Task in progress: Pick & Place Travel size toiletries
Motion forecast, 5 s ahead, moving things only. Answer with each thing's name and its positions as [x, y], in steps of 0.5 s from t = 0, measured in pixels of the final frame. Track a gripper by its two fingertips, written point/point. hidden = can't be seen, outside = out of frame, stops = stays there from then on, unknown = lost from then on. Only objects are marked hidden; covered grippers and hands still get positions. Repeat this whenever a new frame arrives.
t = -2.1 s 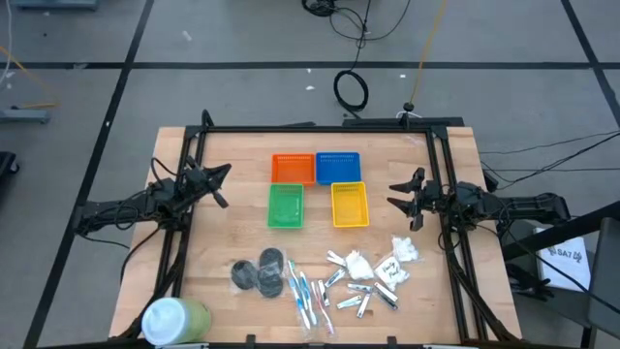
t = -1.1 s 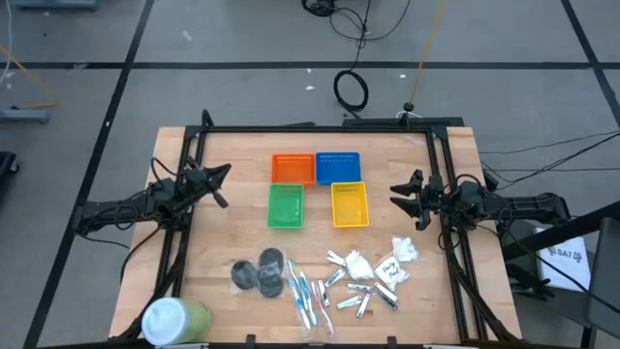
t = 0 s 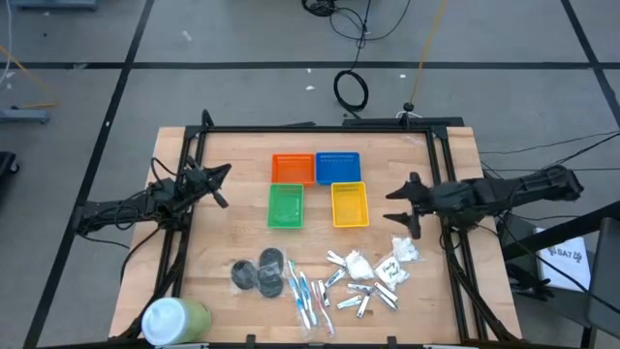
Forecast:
small white plastic packet: [405, 249] [405, 249] [405, 249] [405, 249] [405, 249] [403, 249] [391, 251] [371, 238] [350, 220] [344, 198] [344, 192]
robot's right gripper: [384, 214]/[385, 197] [395, 244]/[403, 233] [400, 247]/[408, 236] [399, 251]/[407, 239] [400, 249]/[405, 241] [400, 246]/[402, 244] [389, 248]/[389, 247] [372, 238]/[372, 236] [352, 214]/[352, 213] [346, 195]/[346, 193] [345, 188]/[345, 186]

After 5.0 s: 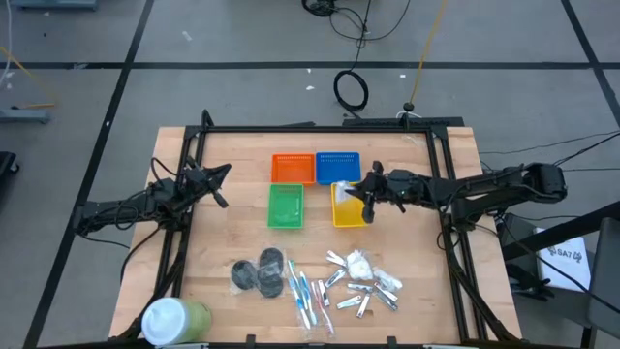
small white plastic packet: [344, 192] [340, 163] [334, 160] [334, 163] stops
robot's right gripper: [345, 188]/[345, 186] [342, 159]/[343, 158] [334, 156]/[334, 156] [335, 161]/[336, 159] [332, 166]/[336, 159] [338, 173]/[342, 162] [381, 233]/[382, 222] [393, 276]/[393, 264] [390, 288]/[389, 277] [385, 284]/[385, 273] [385, 283]/[385, 275]

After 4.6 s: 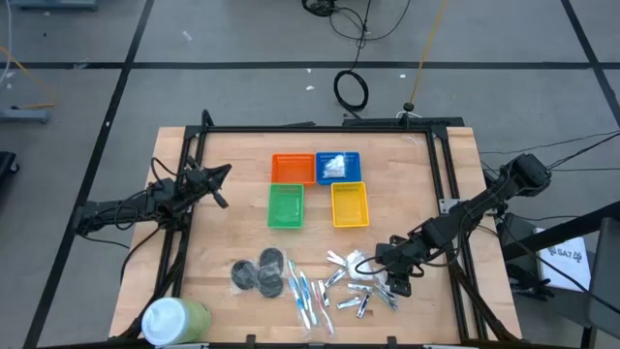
labelled floss pick packet: [387, 279] [387, 280] [385, 280] [372, 263] [347, 216] [337, 184] [339, 170] [340, 162] [341, 164] stops
robot's right gripper: [385, 284]/[385, 273] [386, 282]/[385, 276] [389, 283]/[389, 283] [377, 265]/[377, 265] [350, 220]/[350, 220] [337, 165]/[337, 164] [341, 158]/[341, 158] [343, 163]/[344, 161] [345, 160]/[349, 153] [343, 159]/[347, 151] [341, 161]/[341, 160]

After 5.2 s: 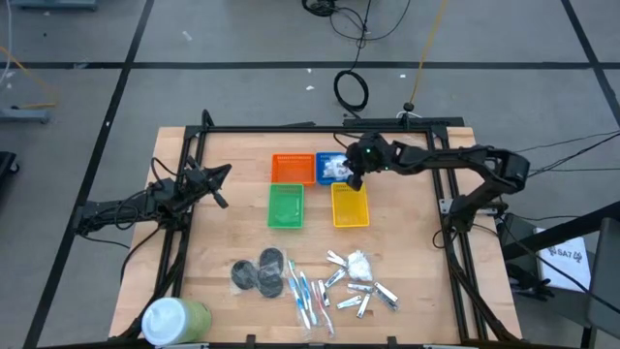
robot's right gripper: [342, 162]/[342, 162] [344, 165]/[344, 165] [343, 158]/[343, 158] [336, 198]/[336, 196] [354, 264]/[349, 253] [364, 274]/[360, 257] [363, 282]/[359, 266] [364, 280]/[360, 266] [363, 277]/[362, 271] stops

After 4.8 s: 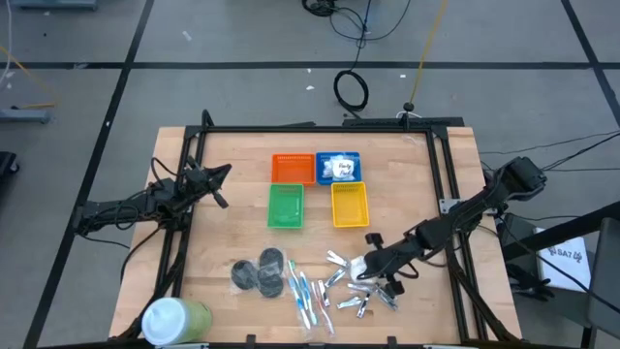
bulky white plastic packet: [360, 269] [354, 256] [336, 197] [333, 171] [333, 167] stops
robot's right gripper: [364, 275]/[364, 275] [363, 262]/[362, 262] [340, 199]/[340, 199] [334, 167]/[334, 167] [333, 172]/[333, 172] [331, 170]/[332, 165] [328, 159]/[329, 151] [331, 163]/[331, 163] [332, 170]/[332, 170] [330, 165]/[330, 164] [328, 191]/[327, 185]

